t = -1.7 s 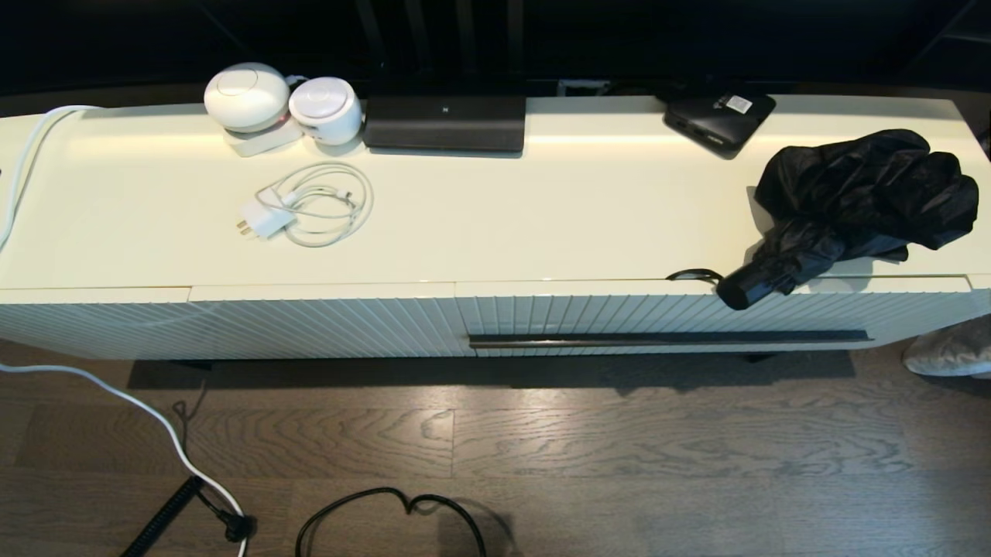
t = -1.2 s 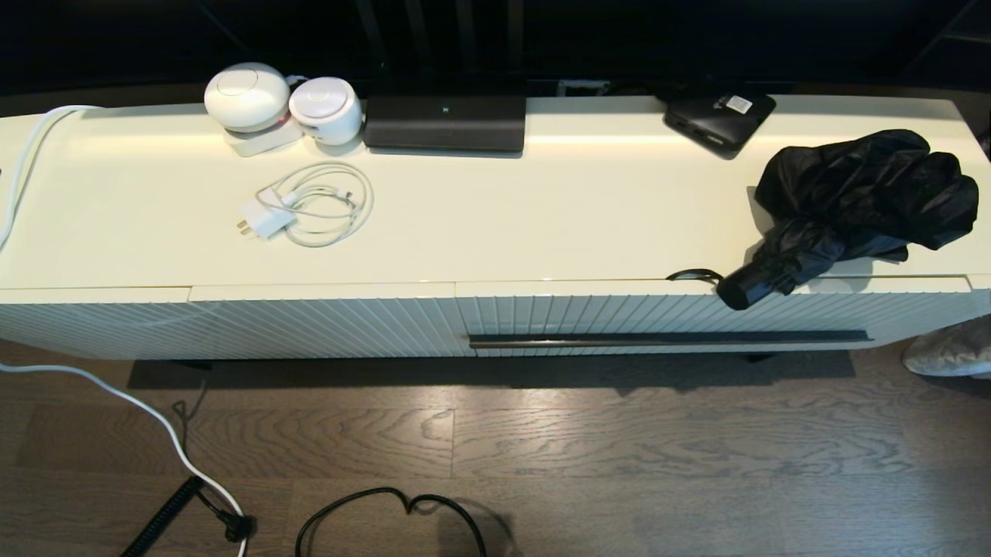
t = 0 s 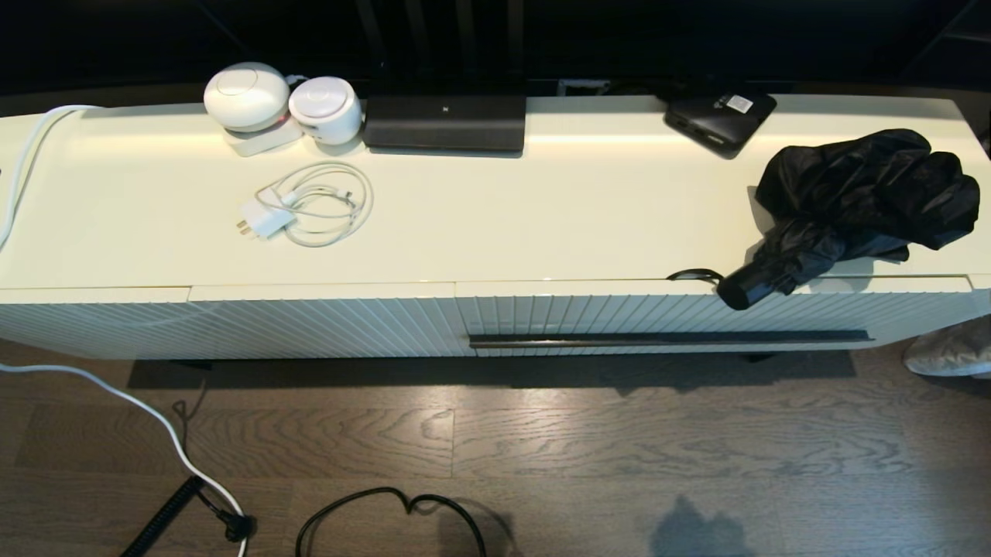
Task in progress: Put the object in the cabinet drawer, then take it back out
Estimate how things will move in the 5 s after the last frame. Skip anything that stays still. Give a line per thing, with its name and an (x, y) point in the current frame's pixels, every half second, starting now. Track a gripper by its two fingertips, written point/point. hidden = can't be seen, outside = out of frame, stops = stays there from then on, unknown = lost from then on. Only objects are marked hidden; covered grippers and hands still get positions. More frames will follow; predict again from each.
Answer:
black robot gripper: outside outside (893, 395)/(889, 403) (838, 398)/(835, 408) (789, 387)/(783, 403) (752, 378)/(744, 413) (735, 370)/(722, 433) (712, 358)/(699, 423) (705, 352)/(691, 418) (708, 340)/(694, 407) (700, 337)/(688, 404)

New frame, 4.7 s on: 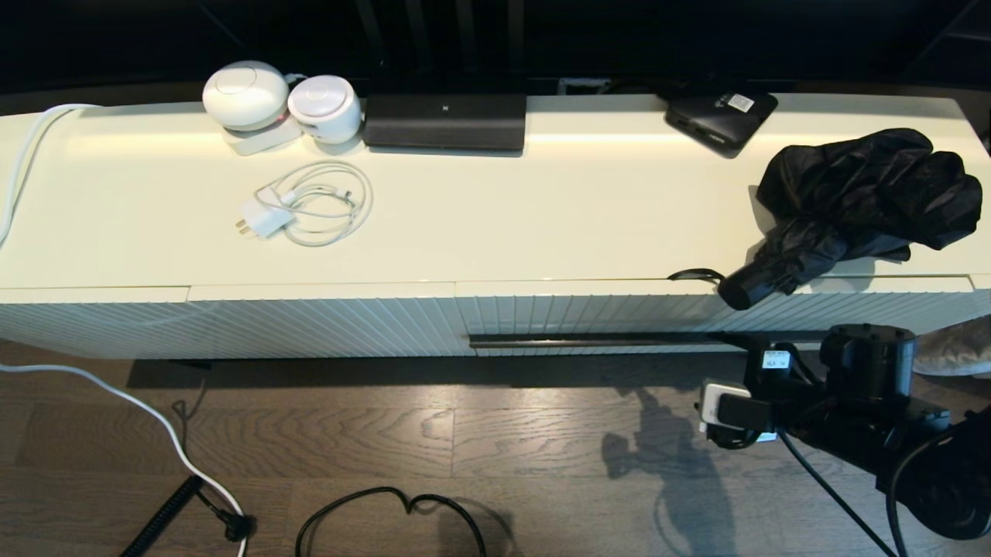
white cabinet drawer: (697, 303) (697, 303) (697, 303) (697, 303) (697, 303) (700, 314) (703, 327) (706, 338) (706, 340) stops
black robot gripper: (709, 336)/(695, 404) (696, 337)/(684, 404) (691, 337)/(681, 401) (687, 336)/(679, 399) (687, 337)/(679, 400) (693, 360)/(687, 425) (701, 387)/(699, 452) (713, 405)/(712, 479) (716, 409)/(712, 489) (714, 417)/(712, 497) (714, 424)/(713, 507)

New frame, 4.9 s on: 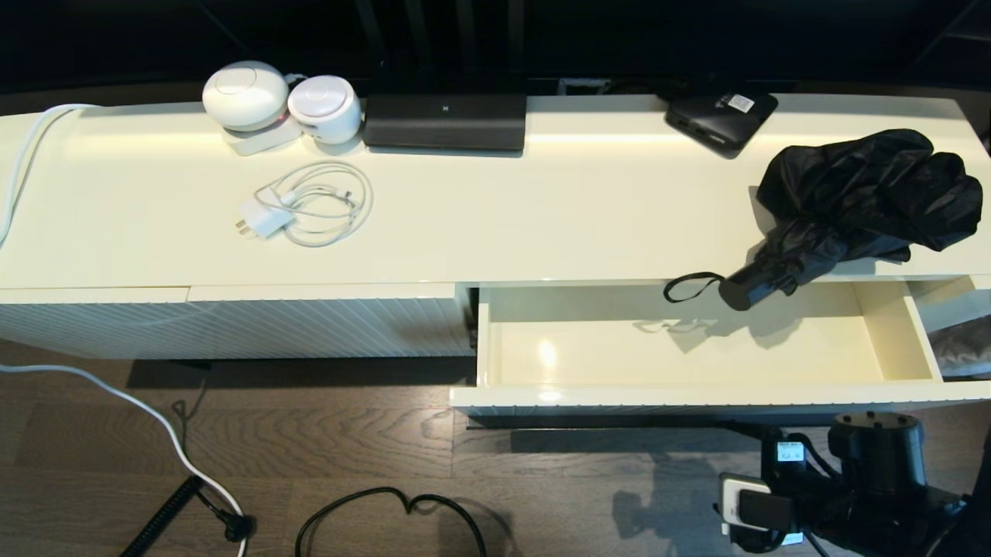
black robot gripper: (714, 422)/(712, 504) (717, 438)/(718, 523) (734, 423)/(727, 511) (753, 401)/(736, 487) (782, 422)/(771, 470) (798, 418)/(795, 426) (778, 360)/(777, 368) (746, 328)/(744, 335) (723, 316)/(722, 323) (727, 335)/(725, 343) (730, 354)/(729, 362)

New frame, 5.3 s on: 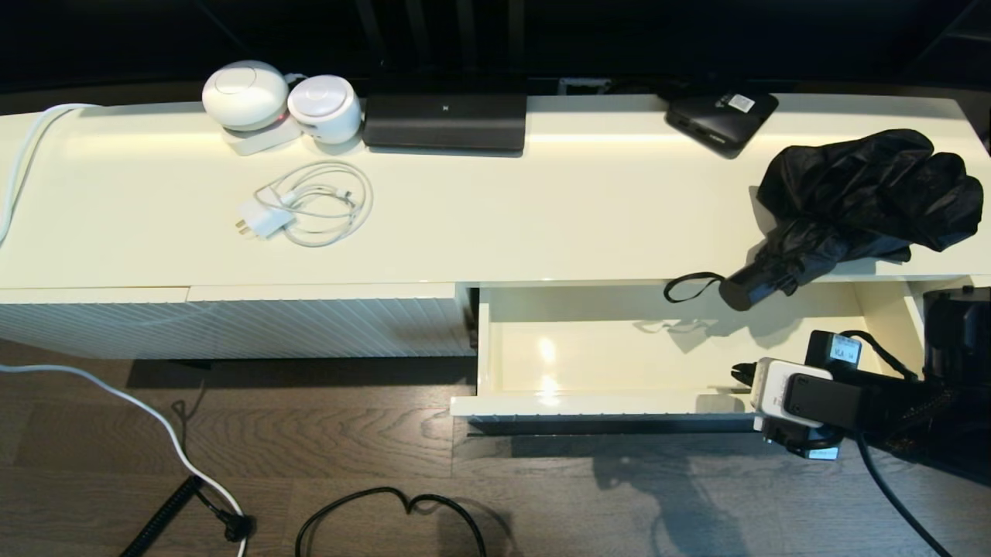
white cabinet drawer: (708, 351) (712, 370) (715, 389) stops
black robot gripper: (732, 367)/(731, 374) (741, 400)/(739, 407) (749, 432)/(748, 440) (764, 426)/(762, 435) (796, 352)/(794, 359) (825, 266)/(822, 276) (842, 194)/(841, 221) (857, 165)/(876, 213) (845, 174)/(884, 238) (830, 190)/(868, 261) (822, 194)/(859, 263)

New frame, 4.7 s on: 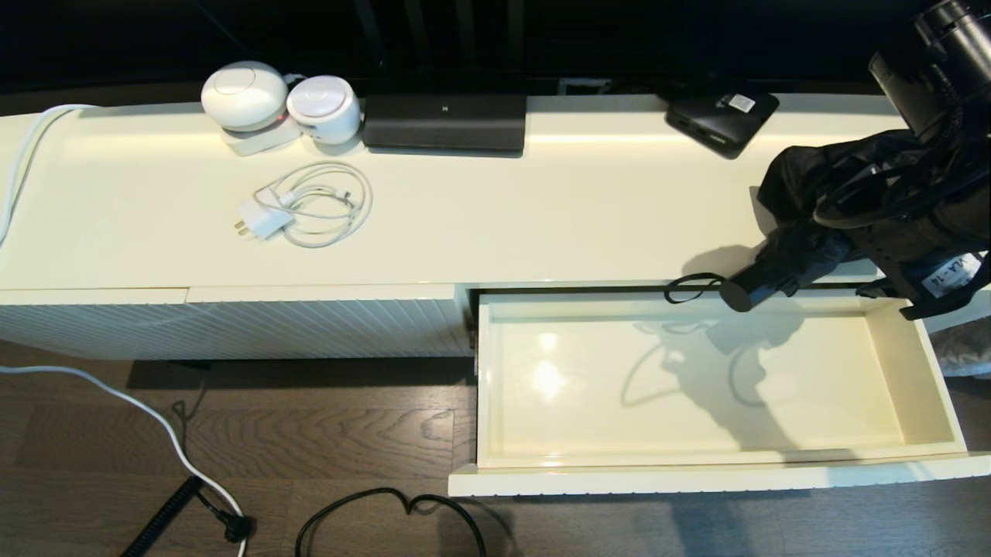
black folded umbrella: (856, 206) (855, 200) (853, 200) (850, 204) (847, 207) (853, 212) (876, 243) (898, 288) (891, 317) (864, 334) (828, 345)
black robot gripper: (825, 195)/(862, 269) (821, 194)/(858, 260) (820, 199)/(852, 253) (820, 208)/(847, 247) (821, 217)/(841, 241) (831, 219)/(851, 244) (861, 244)/(880, 269) (888, 286)/(907, 311) (892, 304)/(910, 329) (868, 315)/(886, 340) (818, 334)/(836, 359)

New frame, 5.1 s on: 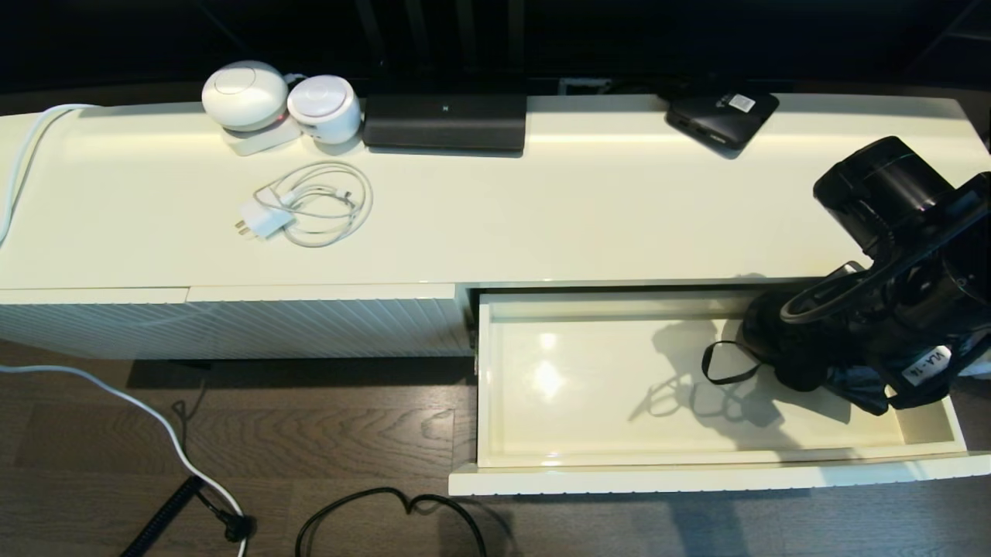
black folded umbrella: (821, 345) (790, 355) (773, 371) stops
black robot gripper: (810, 334)/(828, 359) (771, 345)/(791, 371) (739, 342)/(782, 391) (791, 336)/(840, 405) (885, 367)/(853, 442) outside outside outside outside outside (754, 503)/(736, 523)

